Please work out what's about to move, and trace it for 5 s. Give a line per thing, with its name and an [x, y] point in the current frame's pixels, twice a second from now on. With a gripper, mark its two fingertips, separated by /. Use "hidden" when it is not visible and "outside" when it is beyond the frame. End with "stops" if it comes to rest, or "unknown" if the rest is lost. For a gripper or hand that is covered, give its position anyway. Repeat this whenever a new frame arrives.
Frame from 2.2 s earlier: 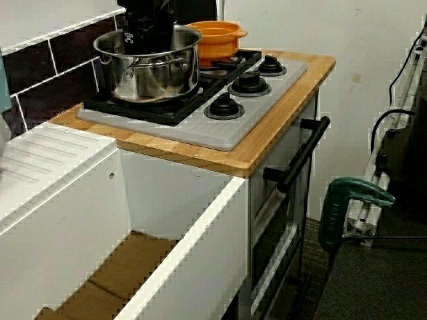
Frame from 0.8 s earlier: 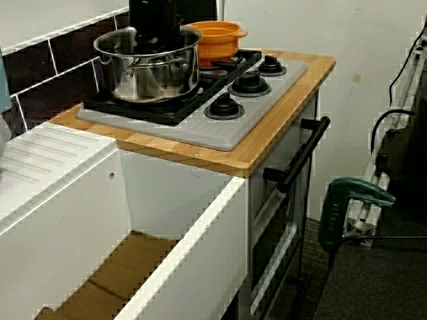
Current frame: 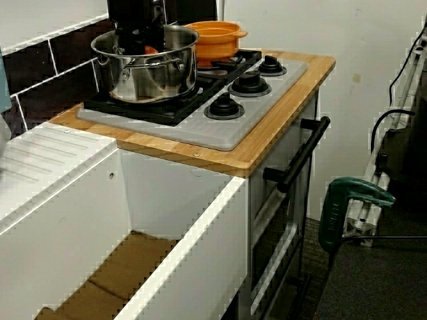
toy salmon sushi: [143, 55] [139, 36] [134, 16] [132, 21] [141, 121] [149, 221] [150, 280] [141, 277] [131, 275] [124, 273] [124, 273]
black robot gripper: [132, 67]/[146, 61] [129, 47]/[143, 41] [125, 27]/[139, 22] [118, 13]/[134, 8] [99, 24]/[118, 15] [80, 36]/[102, 23] [68, 43]/[93, 28] outside outside outside outside

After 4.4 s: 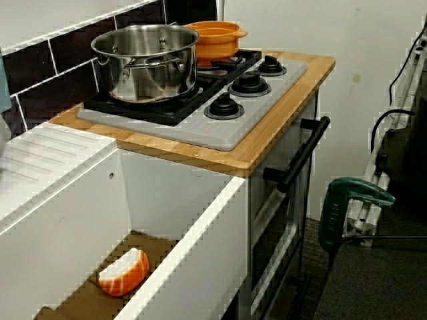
stainless steel pot: [146, 64] [146, 64] [146, 64] [146, 64] [146, 64] [143, 64] [141, 64] [138, 65] stops
orange two-handled bowl: [213, 40] [213, 40] [213, 40] [213, 40] [213, 40] [209, 40] [206, 40] [202, 38] [199, 25] [200, 5] hidden
black robot gripper: outside outside outside [204, 35]/[215, 23] [199, 34]/[209, 21] [197, 44]/[204, 34] [194, 54]/[199, 46] [192, 60]/[195, 55] [192, 45]/[195, 41] [194, 20]/[198, 16] outside

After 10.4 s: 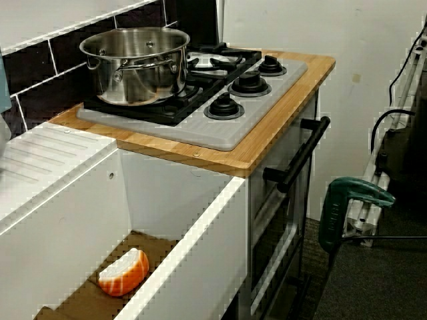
orange two-handled bowl: hidden hidden hidden [135, 0] [147, 0] [161, 2] [177, 4] [190, 9] [194, 21] [199, 33] [203, 39]
black robot gripper: outside outside outside outside outside outside outside [177, 24]/[181, 20] [181, 37]/[185, 33] [185, 51]/[189, 47] [189, 57]/[193, 53]

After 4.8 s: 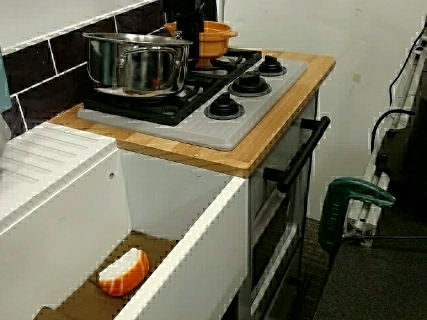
orange two-handled bowl: [202, 40] [205, 38] [209, 36] [211, 39] [210, 41] stops
black robot gripper: [187, 59]/[191, 55] [192, 56]/[196, 52] [197, 53]/[201, 49] [196, 49]/[204, 38] outside outside outside outside outside outside [133, 38]/[146, 29]

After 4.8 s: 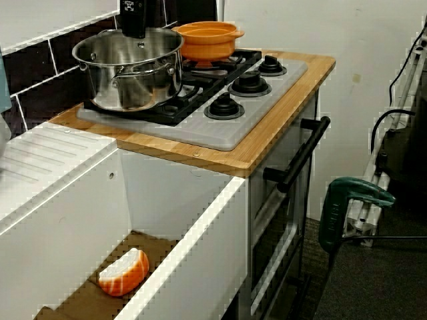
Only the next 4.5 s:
stainless steel pot: [130, 69] [129, 69] [129, 69] [128, 69] [140, 66] [153, 63] [163, 60] [167, 59] stops
black robot gripper: [133, 37]/[147, 27] [133, 39]/[145, 31] [134, 41]/[142, 35] [134, 42]/[139, 39] [146, 41]/[150, 38] [159, 39]/[164, 35] [167, 36]/[174, 28] [170, 30]/[179, 20] [171, 21]/[181, 12] [171, 15]/[183, 5]

